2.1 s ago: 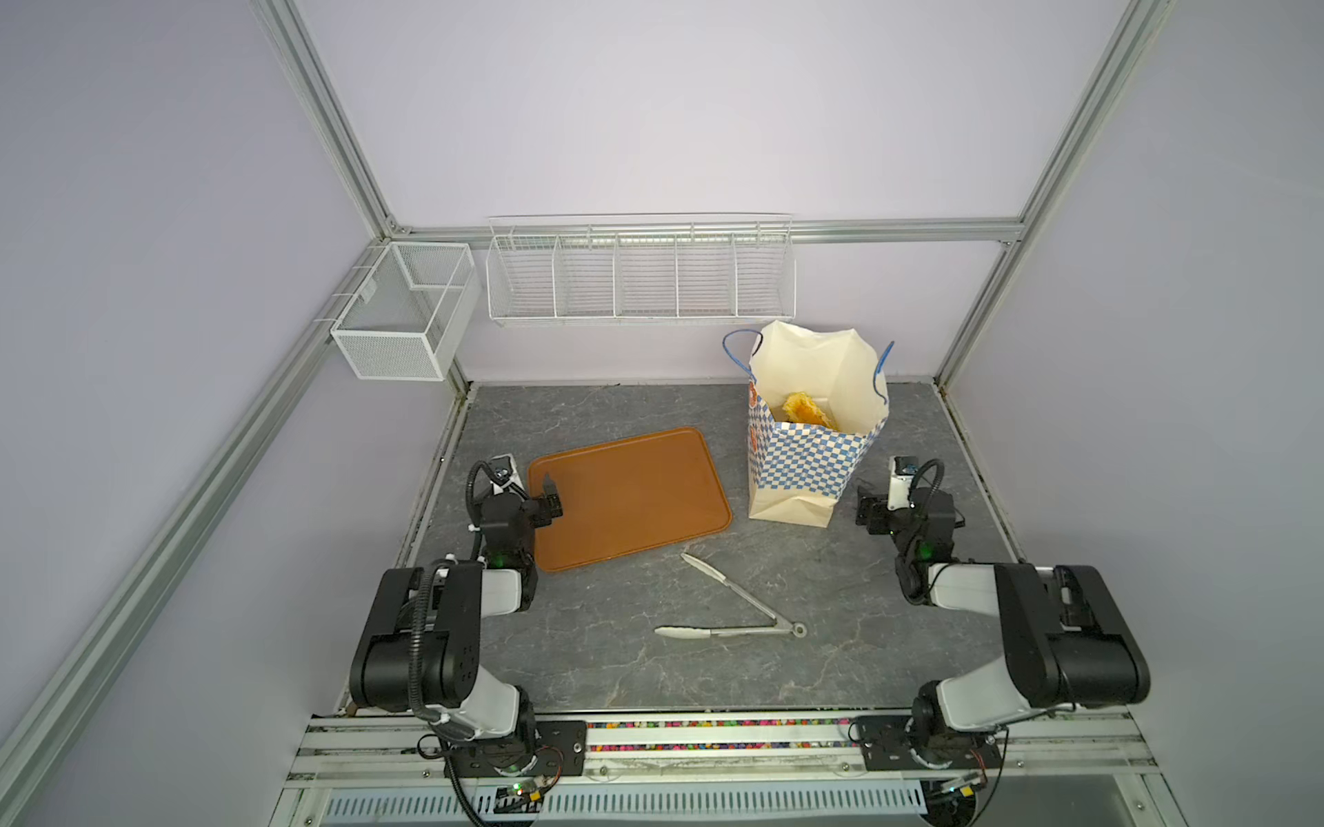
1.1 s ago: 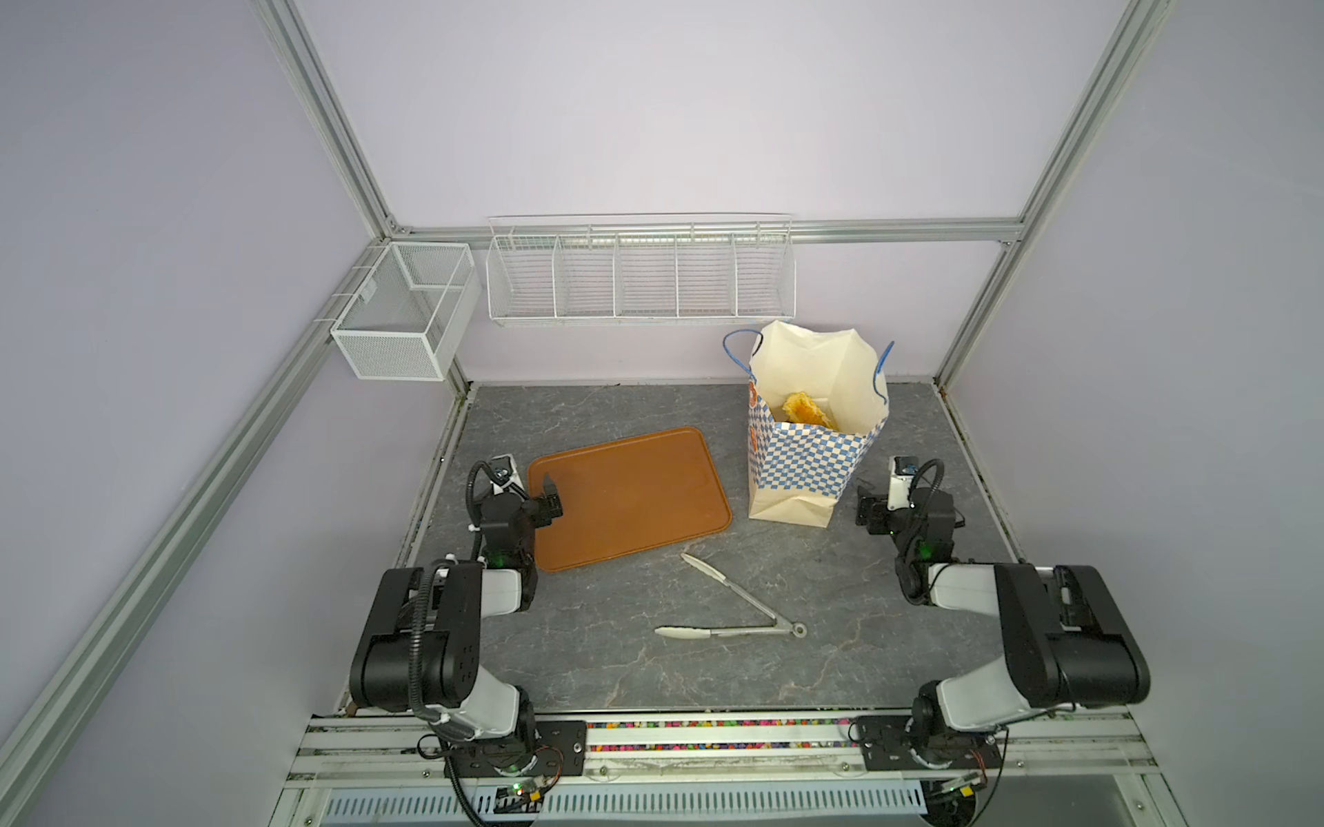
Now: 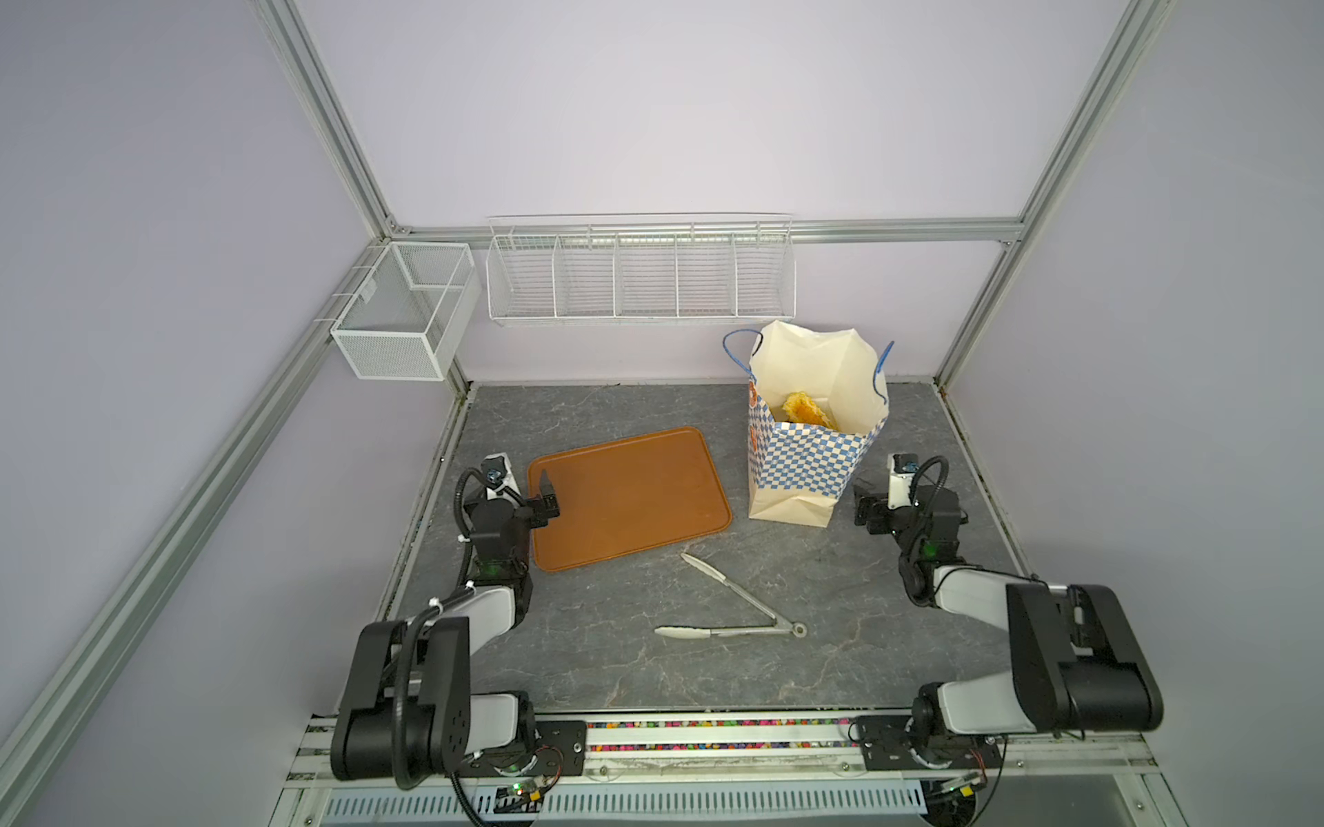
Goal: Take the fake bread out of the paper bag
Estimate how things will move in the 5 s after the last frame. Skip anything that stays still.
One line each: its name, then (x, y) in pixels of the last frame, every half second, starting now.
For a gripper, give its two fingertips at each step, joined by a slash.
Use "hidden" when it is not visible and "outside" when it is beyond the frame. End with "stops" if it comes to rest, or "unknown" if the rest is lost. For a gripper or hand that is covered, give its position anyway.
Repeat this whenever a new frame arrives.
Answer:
white tongs: (728, 608) (728, 608) (728, 608) (728, 608) (727, 606) (724, 602) (720, 598) (710, 548) (698, 486) (684, 476) (681, 466)
robot's left gripper: (490, 484)/(543, 475) (483, 456)/(534, 440) (533, 485)/(574, 473) (558, 509)/(601, 502) (552, 505)/(596, 498) (550, 505)/(594, 497) (558, 483)/(600, 478) (609, 472)/(637, 481) (655, 464)/(666, 481) (685, 463)/(686, 478) (697, 468)/(698, 473)
robot's right gripper: (856, 488)/(900, 485) (840, 487)/(890, 481) (759, 614)/(796, 575) (742, 645)/(763, 601) (733, 650)/(753, 603) (739, 646)/(748, 626) (733, 626)/(739, 616) (727, 551)/(734, 543) (700, 504)/(705, 497) (685, 507)/(688, 499) (685, 499)/(691, 483)

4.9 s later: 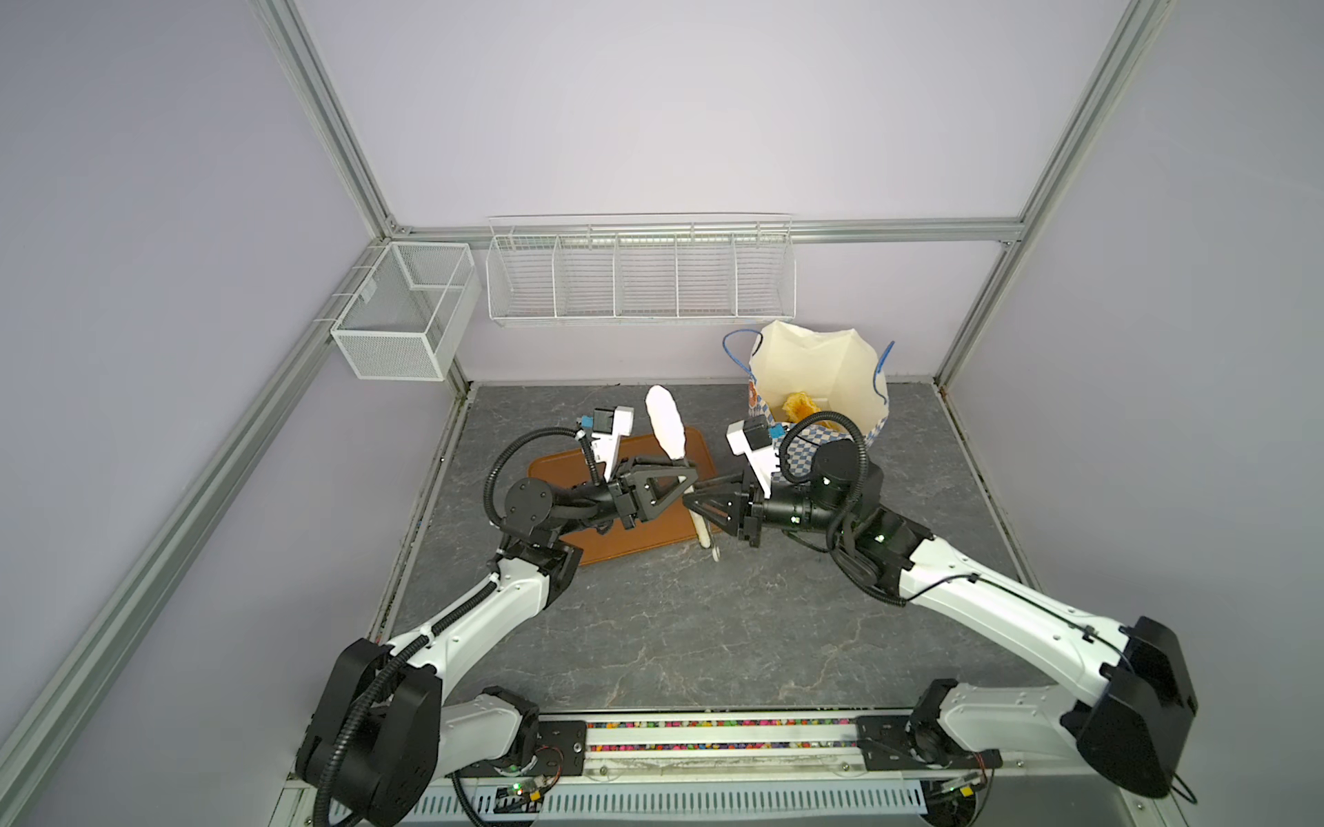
white tongs: (681, 469) (683, 453) (703, 494) (710, 489) (710, 482) (710, 478) (705, 478) (680, 474) (671, 474) stops
robot's left gripper: (695, 468)/(695, 476) (689, 455)/(694, 459) (708, 499)/(712, 505) (715, 499)/(719, 506) (698, 503)/(710, 523) (708, 501)/(715, 517) (713, 510)/(716, 516) (678, 501)/(685, 506) (666, 504)/(674, 509) stops
robot's right gripper: (683, 499)/(686, 491) (727, 501)/(747, 463) (708, 495)/(720, 460) (693, 486)/(695, 477) (695, 471)/(696, 463) (694, 464)/(695, 457) (690, 466)/(694, 447) (792, 404)/(841, 396) (878, 430)/(938, 435) (859, 410)/(910, 417) (867, 404)/(894, 406)

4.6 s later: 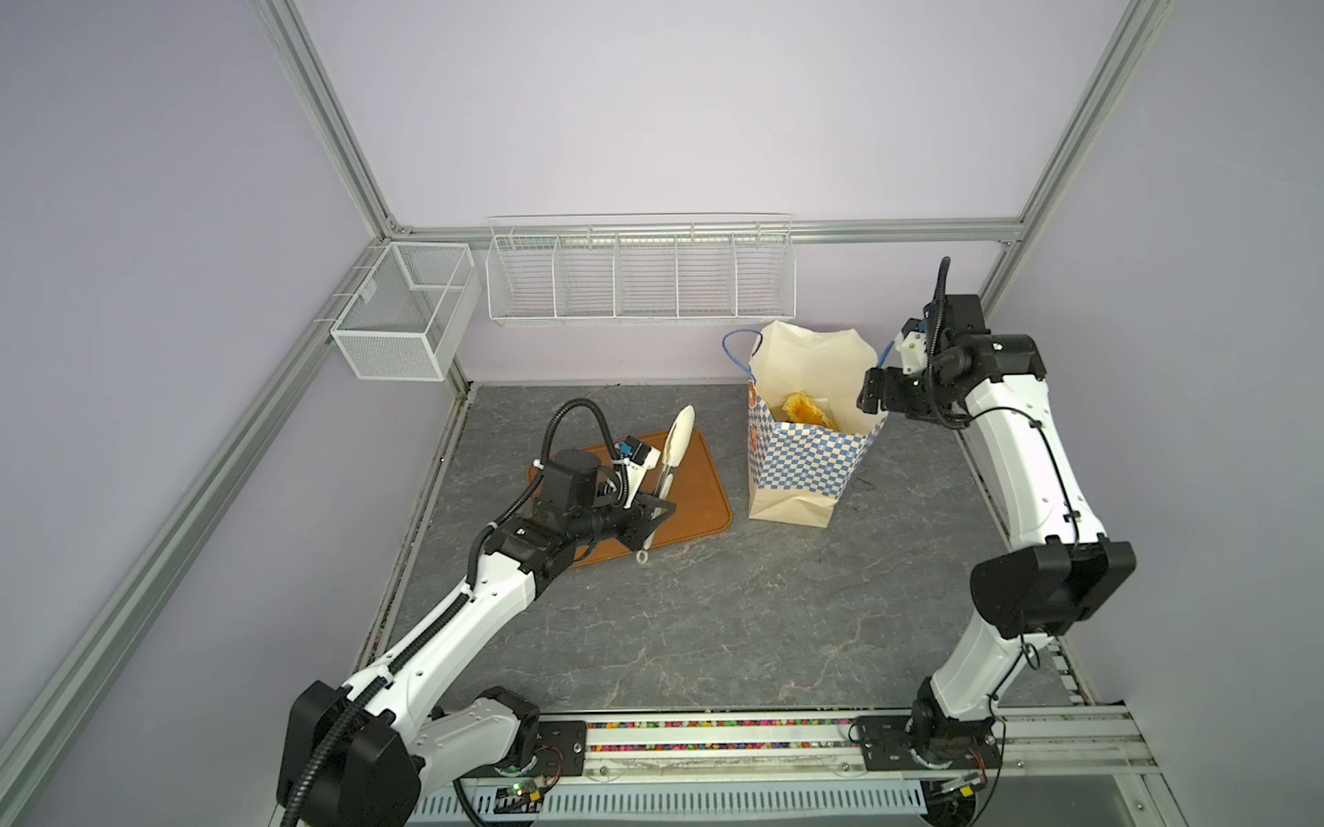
white tongs: (666, 476) (662, 478) (658, 481) (645, 485) (629, 488) (635, 489) (667, 500) (713, 519) (734, 516) (749, 509) (751, 513)
checkered paper bag: (813, 424) (829, 424) (846, 424) (844, 425) (843, 434) (830, 460) (819, 481) (819, 490) stops
ridged spiral bread: (807, 413) (820, 418) (833, 422) (826, 427) (831, 439) (829, 459) (813, 473) (801, 480) stops
long golden bread loaf: (811, 416) (827, 417) (844, 419) (841, 420) (845, 430) (840, 454) (825, 468) (811, 472) stops
robot's left gripper: (664, 502)/(672, 507) (663, 502)/(671, 507) (658, 505)/(666, 509) (640, 513)/(649, 517) (626, 515)/(635, 518) (621, 514)/(631, 516) (667, 528)/(675, 534) (695, 549)/(702, 557) (724, 532)/(732, 539) (735, 523)/(745, 532) (733, 530)/(747, 541)
robot's right gripper: (861, 404)/(910, 411) (870, 407)/(891, 409) (907, 390)/(909, 390) (889, 380)/(891, 380) (909, 348)/(911, 347) (859, 425)/(860, 423) (825, 462)/(827, 461) stops

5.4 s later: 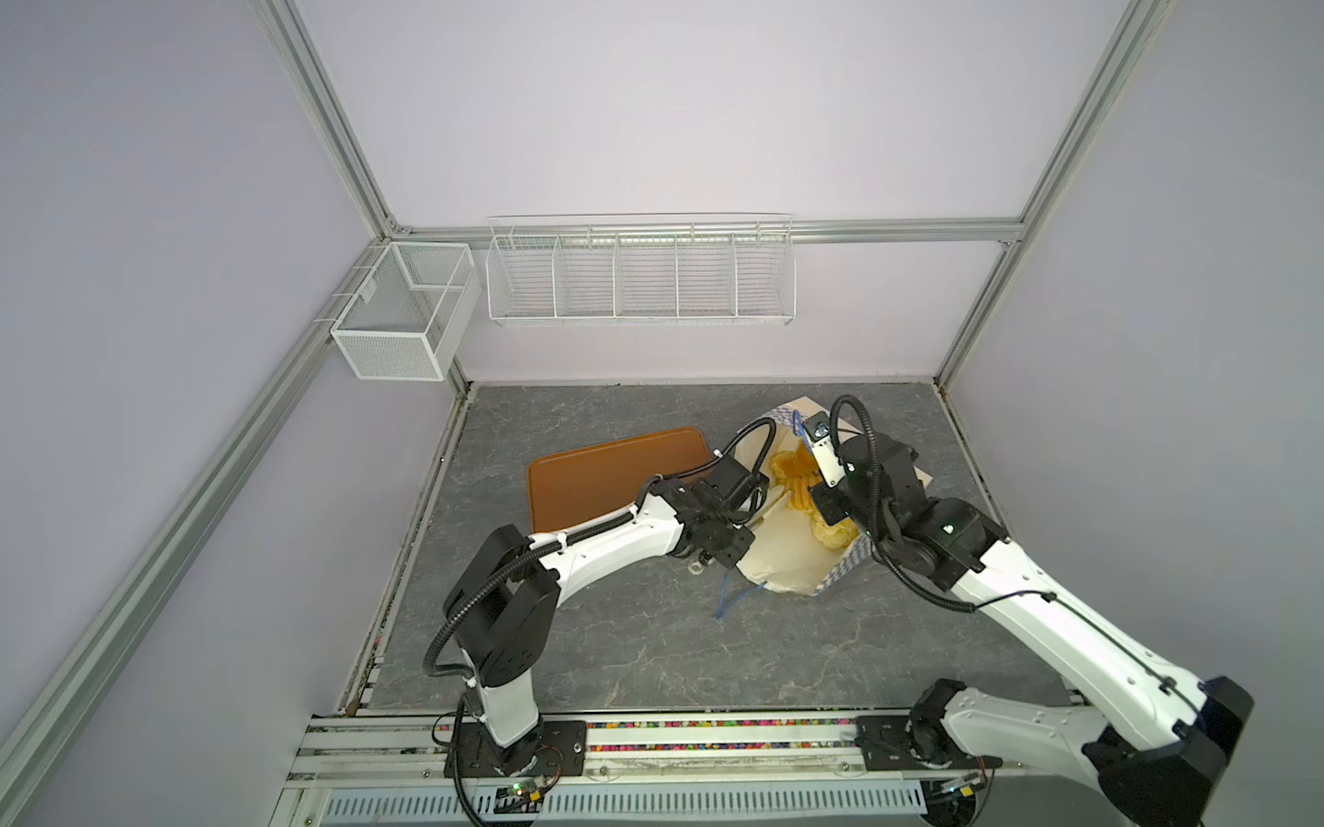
white tongs: (749, 519) (751, 519) (747, 513) (754, 511) (768, 502) (778, 497) (773, 502) (759, 517) (754, 525) (756, 520) (759, 515)
ridged spiral bread: (801, 486) (807, 490) (805, 490) (803, 490) (803, 492) (804, 494) (805, 495) (806, 502) (808, 513) stops
robot's left gripper: (730, 538)/(742, 549) (735, 531)/(747, 543) (728, 529)/(743, 545) (732, 527)/(748, 548) (737, 514)/(749, 537) (748, 506)/(758, 529) (750, 517)/(757, 532) (729, 530)/(735, 543) (723, 539)/(730, 555) (725, 529)/(733, 552) (728, 521)/(736, 548)

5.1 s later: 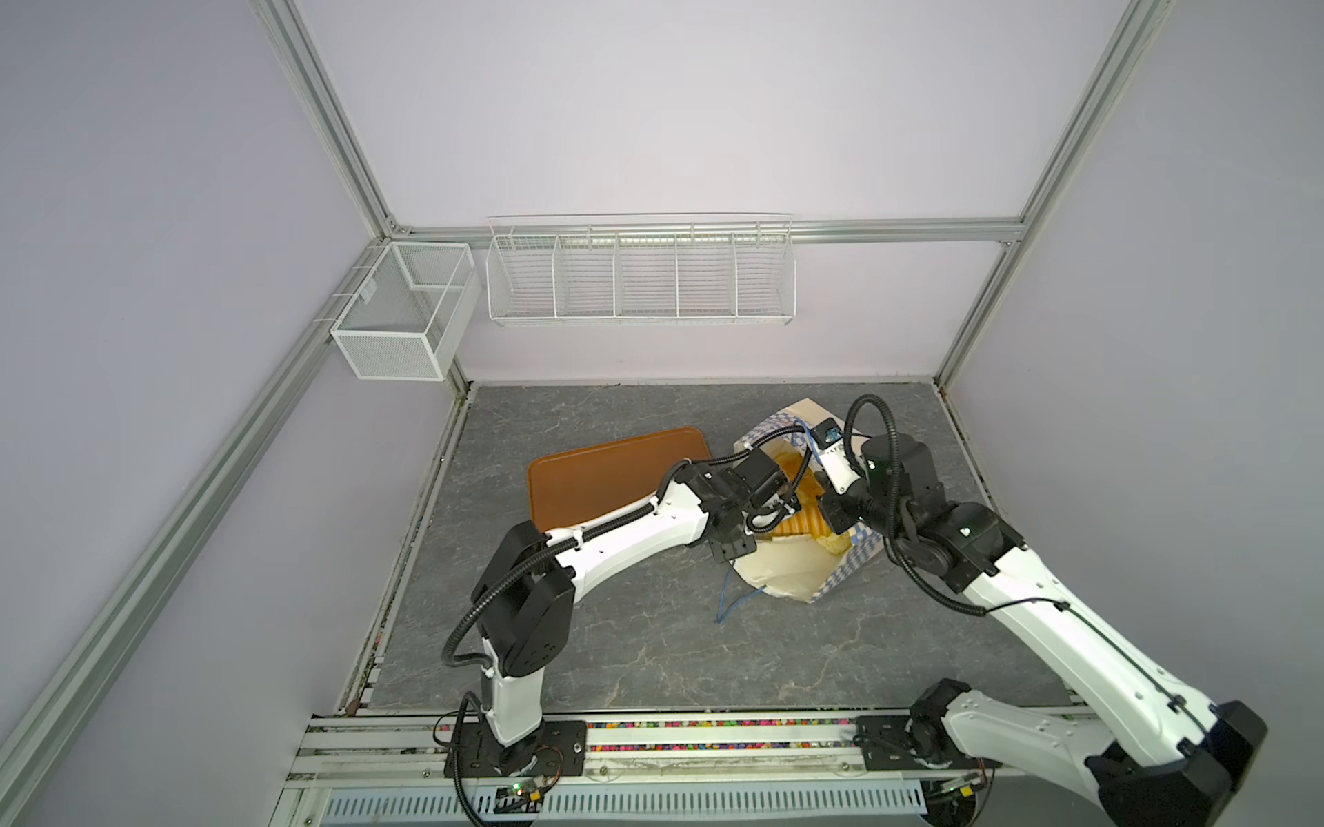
white tongs: (759, 515) (759, 516) (754, 521) (731, 529) (683, 521) (647, 475) (668, 454) (685, 456) (684, 453) (677, 449) (662, 446)
ridged spiral bread: (805, 521) (800, 521) (792, 524) (776, 523) (731, 492) (671, 435) (671, 428) (685, 438) stops
robot's left gripper: (727, 522)/(736, 548) (730, 522)/(739, 547) (735, 531)/(742, 547) (717, 533)/(723, 548) (666, 540)/(676, 554) (615, 500)/(630, 502) (676, 472)/(688, 468) (685, 484)/(698, 478) (681, 485)/(699, 477) (676, 481)/(697, 471) (666, 476)/(681, 471)
robot's right gripper: (817, 475)/(819, 474) (818, 478)/(819, 477) (821, 477)/(822, 476) (825, 469)/(827, 468) (844, 448)/(845, 447) (846, 444)/(848, 443) (843, 453)/(845, 452) stops

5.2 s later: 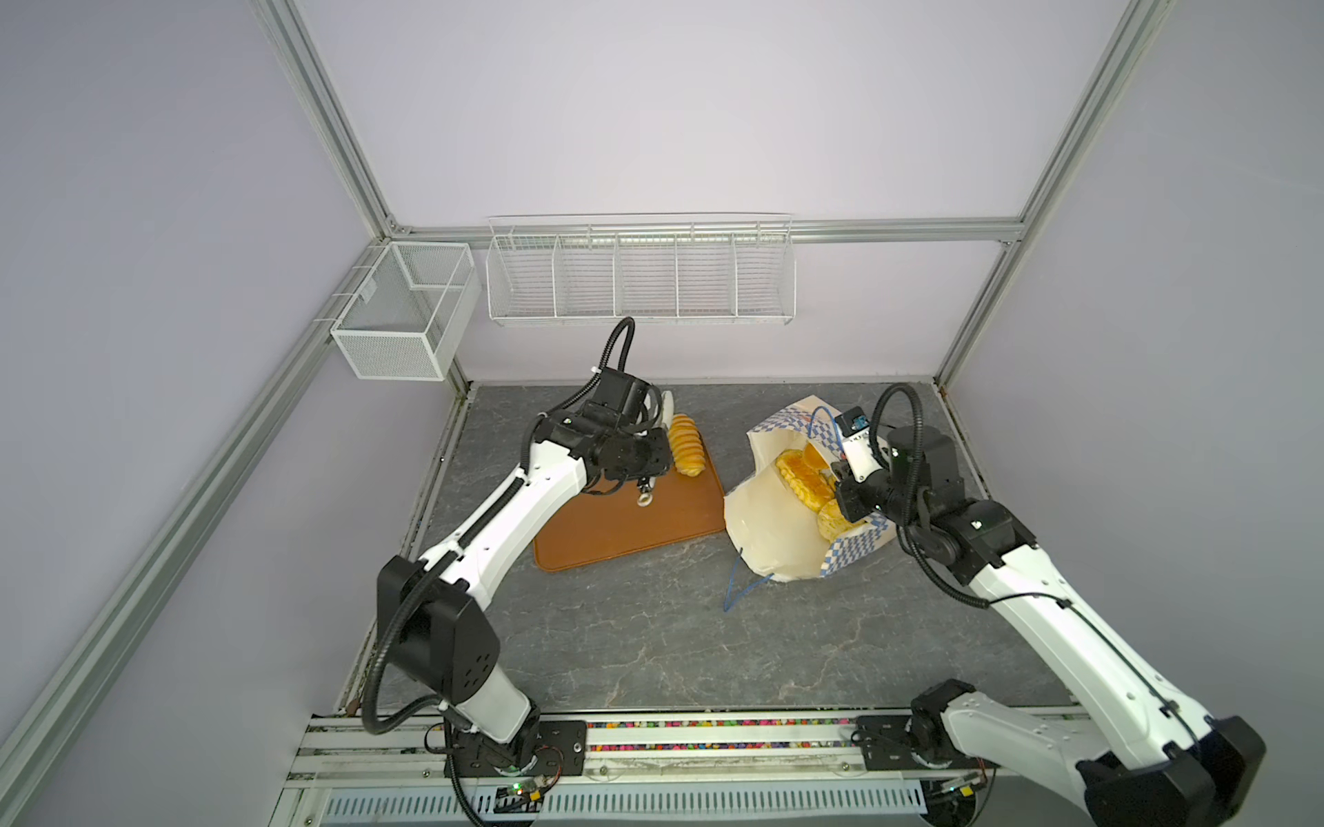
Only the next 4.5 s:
white tongs: (656, 445) (721, 499) (763, 534) (781, 527) (776, 531) (779, 548) (773, 564) (765, 570) stops
checkered paper bag: (815, 488) (814, 496) (815, 501) (813, 506) (807, 510) (801, 518) stops
long golden bread loaf: (803, 478) (802, 483) (804, 485) (794, 487) (779, 490) (770, 498) stops
round yellow bun: (842, 519) (842, 526) (840, 530) (837, 534) (831, 537) (823, 539) stops
small oval bread roll: (817, 457) (814, 460) (811, 459) (803, 459) (794, 464) (783, 468) (776, 469) (774, 469) (768, 467) (763, 465)
robot's left gripper: (657, 464)/(670, 462) (718, 535)/(729, 544) (764, 553)/(777, 567) (755, 543)/(770, 565) (727, 532)/(732, 557) (736, 518)/(734, 541) (736, 529)/(730, 550) stops
robot's right gripper: (834, 466)/(835, 465) (837, 466)/(839, 465) (831, 465)/(832, 464) (831, 464)/(833, 463) (822, 470)/(823, 468) (816, 469)/(817, 468) (813, 476)/(814, 475) stops

